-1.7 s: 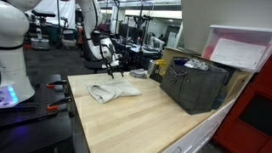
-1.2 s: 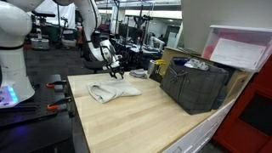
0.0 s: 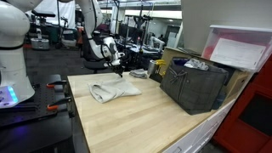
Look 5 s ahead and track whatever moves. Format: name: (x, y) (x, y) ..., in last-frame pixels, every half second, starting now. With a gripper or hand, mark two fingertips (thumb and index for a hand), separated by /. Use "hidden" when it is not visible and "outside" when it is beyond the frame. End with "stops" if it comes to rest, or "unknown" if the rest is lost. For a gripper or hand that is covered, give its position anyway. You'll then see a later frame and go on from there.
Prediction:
gripper: (122, 76)/(121, 77) (124, 71)/(124, 71) (129, 71)/(124, 71) (135, 78)/(126, 79) (123, 84)/(114, 83) (107, 82)/(100, 77) (104, 85)/(100, 77) (100, 87)/(98, 82) (100, 84)/(99, 84) (103, 79)/(102, 79) (104, 79)/(101, 78)

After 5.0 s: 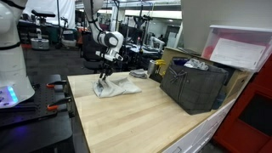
gripper: (104, 79)/(101, 78) (101, 75)/(99, 74) (99, 73)/(98, 72) (107, 77)/(100, 74) (102, 80)/(97, 77) (96, 79)/(96, 79) (98, 76)/(98, 76) (100, 70)/(100, 70) (102, 69)/(100, 69) (110, 67)/(103, 67) (121, 72)/(112, 72)

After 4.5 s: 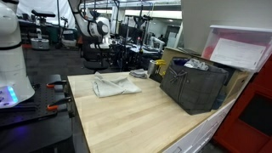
light grey cloth: (114, 86) (114, 86) (114, 86) (114, 86) (114, 86) (115, 87) (116, 86) (118, 86) (123, 87) (128, 88) (130, 88)
white VR controller: hidden hidden hidden (28, 52) (27, 57) (26, 59) (26, 60) (27, 61) (28, 58) (28, 54) hidden
human hand: outside outside outside (30, 51)/(33, 55) (29, 57)/(33, 61) (27, 60)/(30, 63) (27, 60)/(30, 64) (28, 61)/(32, 65) (30, 58)/(35, 61) (32, 53)/(38, 56) outside
gripper: (111, 67)/(103, 67) (122, 73)/(112, 72) (128, 76)/(120, 75) (134, 78)/(127, 76) (138, 85)/(131, 82) (139, 90)/(132, 88) (140, 91)/(135, 89) (141, 92)/(139, 91) (146, 93)/(145, 92) (154, 88)/(152, 88) (155, 87)/(151, 86)

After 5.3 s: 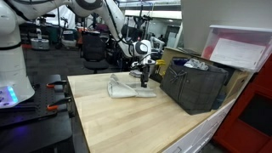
gripper: (145, 87)/(143, 87) (131, 89)/(130, 86) (121, 92)/(120, 86) (115, 96)/(113, 90) (113, 99)/(112, 92) (113, 97)/(114, 90) (110, 91)/(114, 88) (107, 86)/(113, 86) (112, 85)/(120, 85) (109, 86)/(117, 86) (107, 90)/(115, 91)

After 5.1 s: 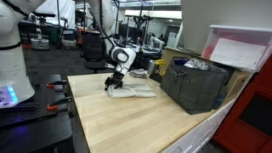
light grey cloth: (130, 89) (130, 89) (131, 89) (132, 89) (134, 87) (135, 85) (136, 85) (137, 85) (138, 86) (139, 88) (138, 88)
white VR controller: hidden hidden hidden hidden hidden (32, 42) (40, 44) (47, 44) (52, 44) (55, 43) (43, 44)
human hand: outside outside outside outside outside (31, 42)/(35, 47) (40, 44)/(44, 48) (47, 45)/(51, 48) (52, 45)/(57, 48) (56, 45)/(61, 47) (44, 45)/(49, 49)
gripper: (106, 90)/(114, 91) (109, 91)/(112, 91) (110, 91)/(111, 91) (117, 85)/(118, 85) (122, 76)/(123, 76) (127, 74)/(127, 74) (133, 73)/(133, 74) (140, 73)/(140, 73) (144, 72)/(144, 72) (146, 72)/(147, 72) (147, 68)/(150, 68)

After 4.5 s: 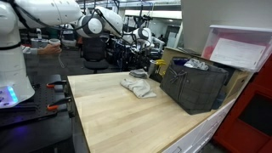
white VR controller: (55, 43) (42, 44) (34, 47) (29, 52) (28, 54) (30, 49) (35, 45) (45, 47) (47, 47) (38, 42) (27, 40)
human hand: (56, 45)/(61, 47) (43, 45)/(48, 49) (35, 49)/(39, 53) (29, 53)/(32, 57) (28, 55)/(31, 59) (29, 50)/(33, 54) (34, 46)/(39, 50) (45, 49)/(50, 52) (48, 49)/(53, 51) (39, 44)/(44, 46) (28, 43)/(34, 45)
gripper: (146, 72)/(147, 72) (147, 68)/(150, 68) (142, 73)/(145, 74) (136, 80)/(138, 80) (131, 84)/(132, 85) (129, 84)/(130, 85) (133, 79)/(134, 79) (136, 78)/(136, 78) (140, 76)/(140, 76) (145, 75)/(146, 75) (147, 73)/(148, 74)

